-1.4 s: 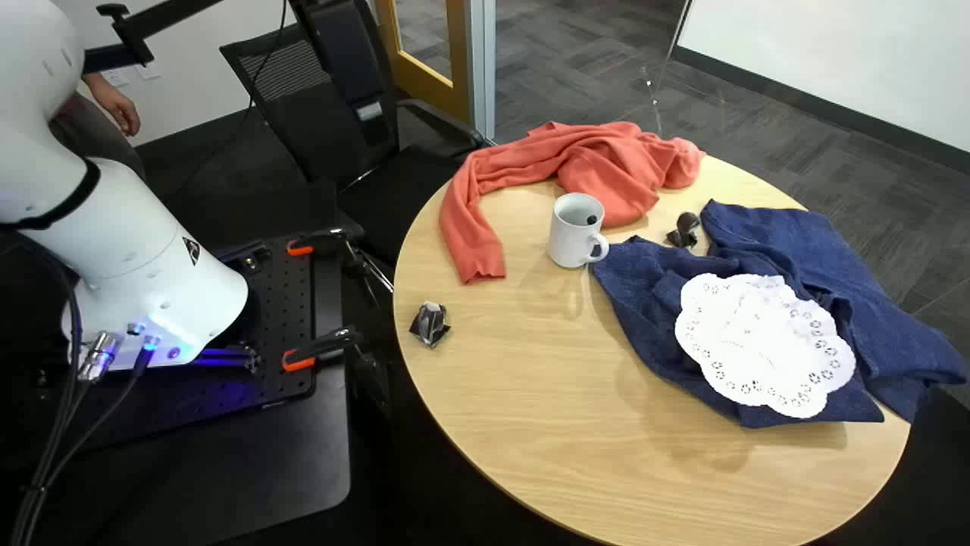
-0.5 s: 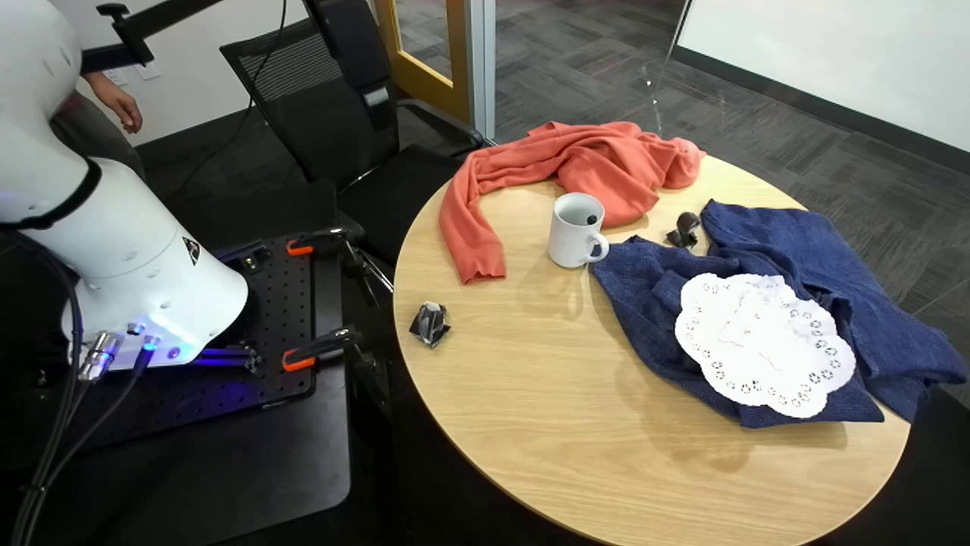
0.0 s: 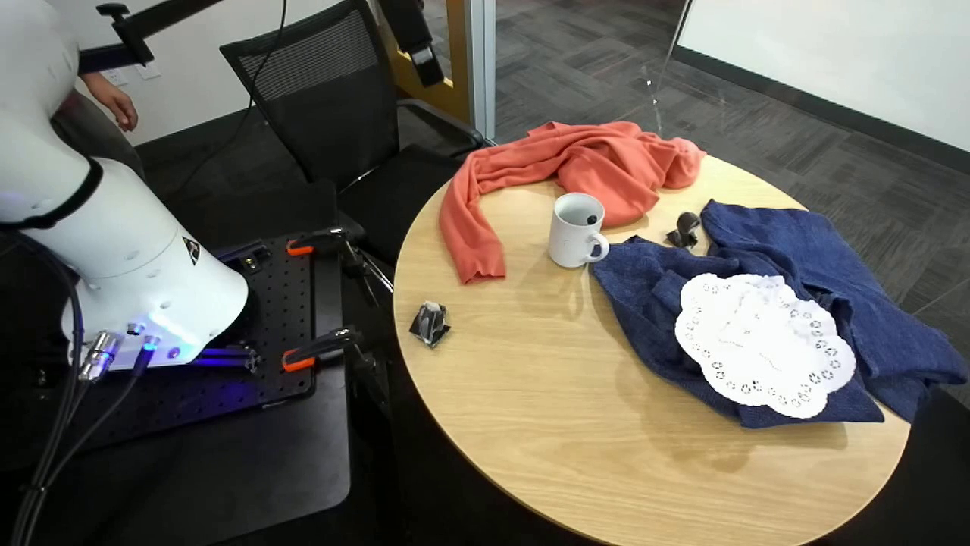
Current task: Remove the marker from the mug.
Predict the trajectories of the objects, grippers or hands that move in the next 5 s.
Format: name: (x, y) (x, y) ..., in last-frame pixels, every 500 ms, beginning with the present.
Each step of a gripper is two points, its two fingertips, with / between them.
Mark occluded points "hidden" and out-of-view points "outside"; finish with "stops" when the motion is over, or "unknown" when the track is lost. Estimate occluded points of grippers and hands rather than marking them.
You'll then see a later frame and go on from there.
gripper: (437, 79)/(423, 42) (466, 75)/(469, 39) (500, 72)/(511, 35) (510, 75)/(523, 39) (517, 99)/(538, 67) (555, 136)/(578, 103) (584, 166)/(605, 135) (578, 186)/(600, 157) (577, 193)/(599, 164) (576, 208)/(594, 186) (578, 208)/(592, 191)

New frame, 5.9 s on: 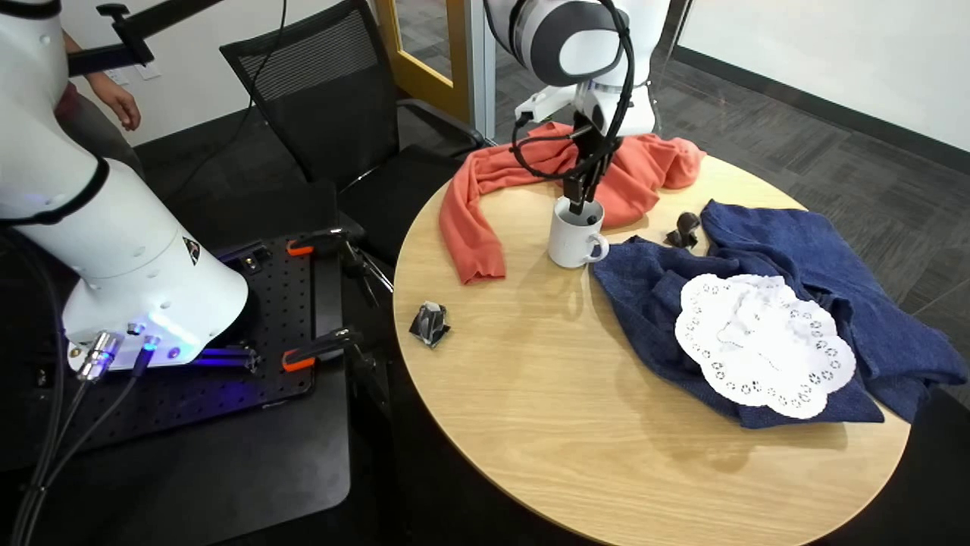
black-capped marker: (579, 240) (579, 240) (579, 240) (579, 240) (582, 234) (589, 215) (598, 185) (595, 196) (580, 222) (541, 265) (517, 291)
gripper: (577, 211)/(587, 199) (579, 217)/(589, 206) (579, 222)/(589, 210) (582, 225)/(592, 214) (584, 223)/(588, 218) (590, 204)/(594, 199) (600, 169)/(604, 163) (604, 160)/(610, 153) (581, 208)/(589, 202) (540, 258)/(548, 254) (520, 288)/(528, 284)

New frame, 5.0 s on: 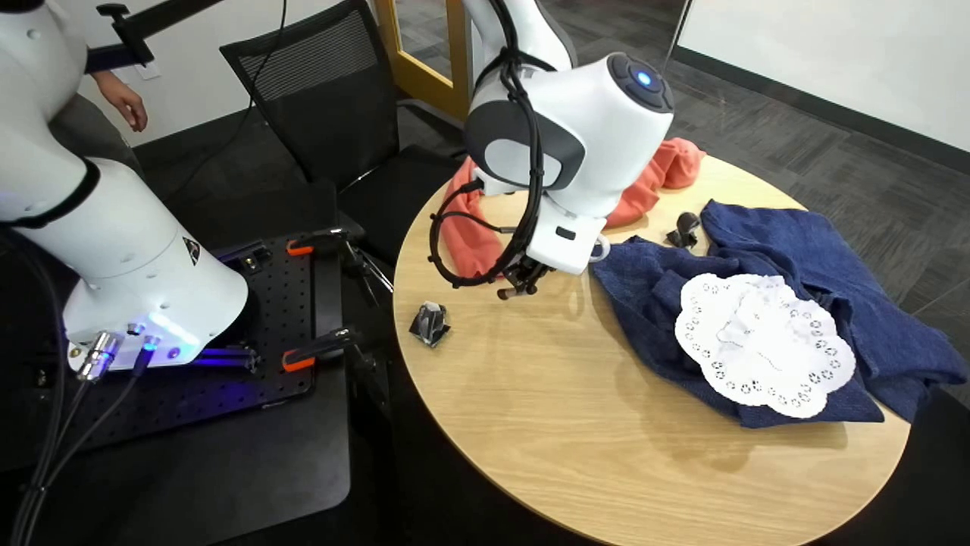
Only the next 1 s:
black-capped marker: (517, 291) (531, 300) (546, 309)
gripper: (520, 288)/(528, 284) (517, 295)/(537, 288) (524, 281)/(565, 260)

